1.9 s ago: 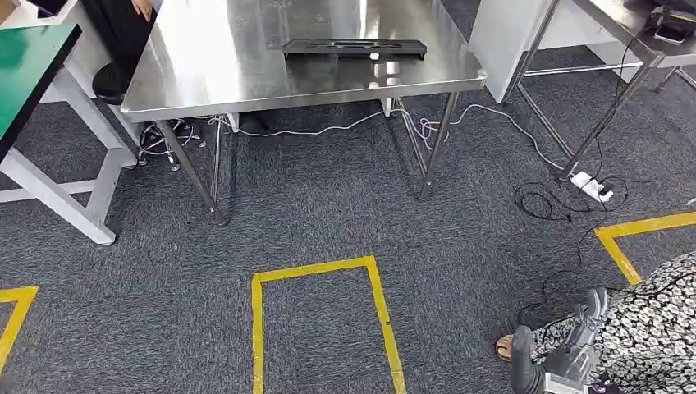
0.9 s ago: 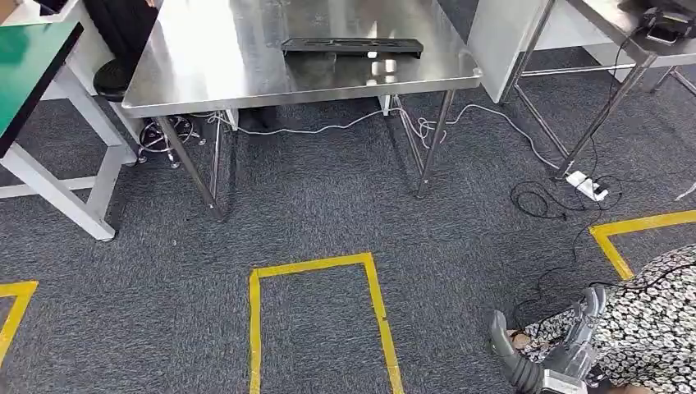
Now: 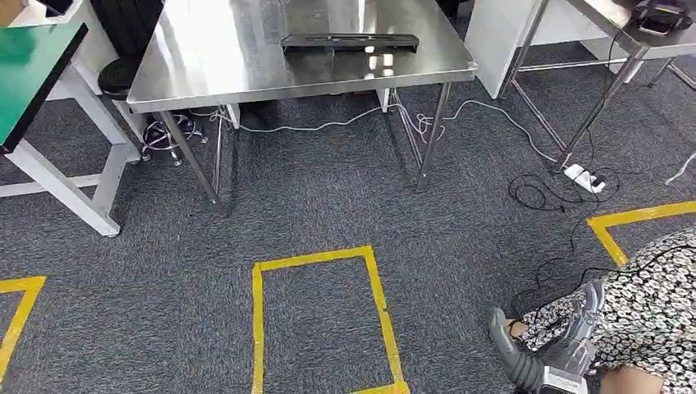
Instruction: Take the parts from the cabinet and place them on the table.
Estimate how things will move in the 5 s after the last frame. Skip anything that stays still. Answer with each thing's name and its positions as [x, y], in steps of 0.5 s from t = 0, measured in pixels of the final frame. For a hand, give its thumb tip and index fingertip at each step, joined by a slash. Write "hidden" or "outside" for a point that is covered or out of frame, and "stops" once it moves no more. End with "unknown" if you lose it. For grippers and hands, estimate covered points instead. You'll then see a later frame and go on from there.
right robot hand: [496, 308]/[597, 282] [498, 309]/[598, 285] [498, 300]/[597, 280] [522, 317]/[597, 278] [554, 331]/[599, 279] [564, 336]/[600, 281] [569, 338]/[603, 284] [573, 341]/[607, 286] [576, 342]/[611, 289] [576, 345]/[613, 290] [578, 348]/[616, 291]
human hand on the left: outside outside outside outside [694, 51]/[687, 62] [687, 44]/[673, 57] [666, 30]/[645, 41] [644, 15]/[618, 25] [554, 3]/[531, 8] [471, 1]/[450, 2] [393, 0]/[373, 0]
human hand on the right: outside outside outside outside outside outside outside outside [636, 250]/[618, 237] [586, 218]/[569, 208] [525, 180]/[510, 173]

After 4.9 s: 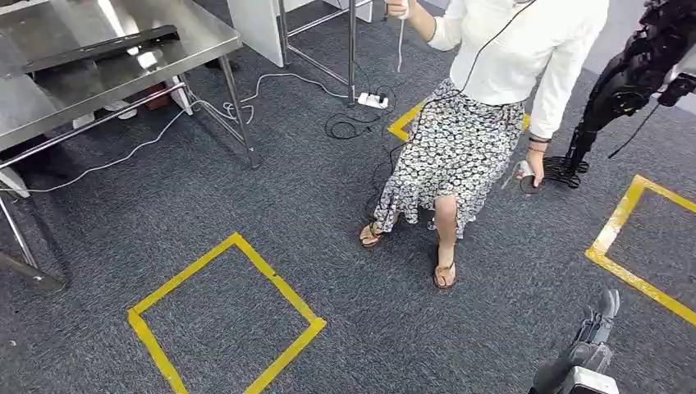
right robot hand: [576, 347]/[614, 290] [583, 353]/[622, 297] [581, 352]/[620, 295] [587, 361]/[628, 305] [597, 363]/[630, 308] [605, 365]/[634, 310] [609, 364]/[638, 308] [611, 365]/[641, 308] [610, 363]/[639, 306] [616, 366]/[643, 308] [620, 365]/[647, 308]
human hand on the left: [407, 0]/[386, 0] [340, 0]/[322, 0] [274, 0]/[256, 0] [191, 0]/[174, 0] [77, 4]/[67, 19] [2, 11]/[0, 32] outside outside outside outside outside
human hand on the right: [536, 185]/[521, 178] [482, 158]/[469, 152] [432, 138]/[419, 135] [377, 123]/[363, 122] [314, 122]/[299, 123] [261, 123]/[247, 125] [191, 141]/[175, 144] [132, 160]/[115, 165] [66, 193]/[48, 202] outside outside

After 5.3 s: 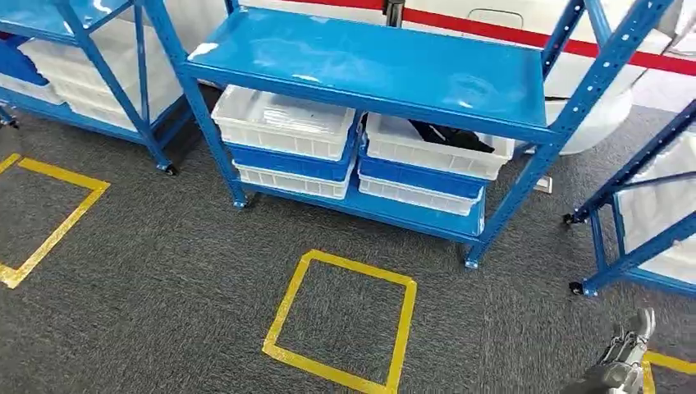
right robot hand: [621, 368]/[650, 310] [626, 374]/[664, 317] [625, 377]/[670, 321] [622, 380]/[674, 324] [597, 373]/[655, 318] [547, 362]/[601, 303] [503, 357]/[550, 294] [497, 358]/[548, 296] [576, 382]/[635, 309] [549, 366]/[584, 321] [525, 389]/[557, 357]

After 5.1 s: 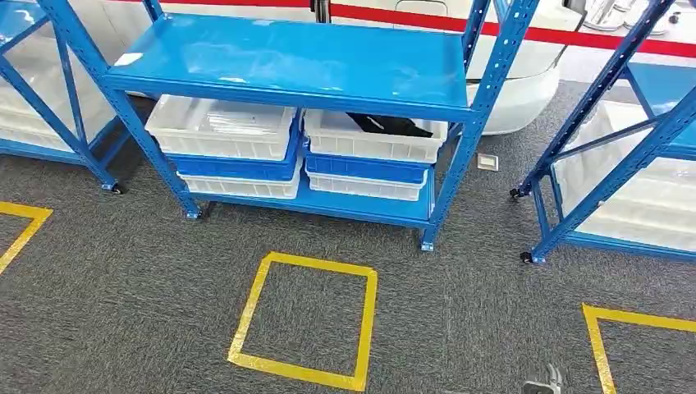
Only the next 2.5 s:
robot's right hand: [553, 381] [548, 386] outside outside outside outside

